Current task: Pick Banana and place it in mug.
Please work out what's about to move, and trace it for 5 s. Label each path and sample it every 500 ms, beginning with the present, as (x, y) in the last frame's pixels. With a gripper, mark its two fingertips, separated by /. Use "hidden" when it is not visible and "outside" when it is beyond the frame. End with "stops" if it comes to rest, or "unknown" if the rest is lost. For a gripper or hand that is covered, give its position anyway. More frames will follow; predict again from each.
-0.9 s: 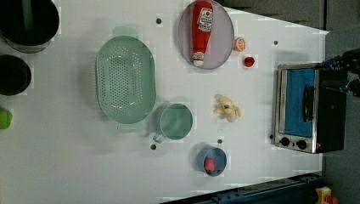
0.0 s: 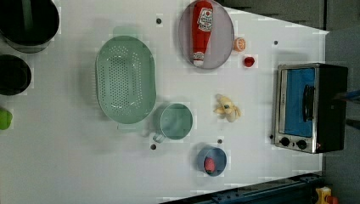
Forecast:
yellow peeled toy banana: (227, 108) (227, 108) (227, 108) (227, 110) (229, 107) (233, 104) (253, 105) (318, 102) (318, 109) (244, 119) (197, 119)
black robot gripper: (334, 97)/(343, 121) (272, 109)/(286, 123) (240, 109)/(254, 117) (224, 112)/(231, 116) (223, 110)/(227, 111) (228, 108)/(232, 110) (248, 110)/(251, 112) (308, 109)/(314, 112) (307, 116)/(312, 119) (238, 126)/(244, 124) (191, 127)/(197, 124)

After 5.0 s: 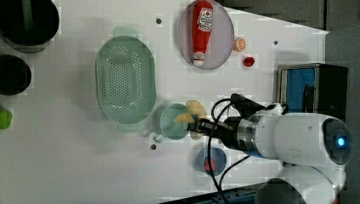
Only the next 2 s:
yellow peeled toy banana: (194, 119) (186, 117) (172, 120) stops
black robot gripper: (188, 127)/(194, 124) (181, 124)/(186, 120) (175, 122)/(183, 120) (206, 109)/(227, 125) (255, 105)/(278, 125)

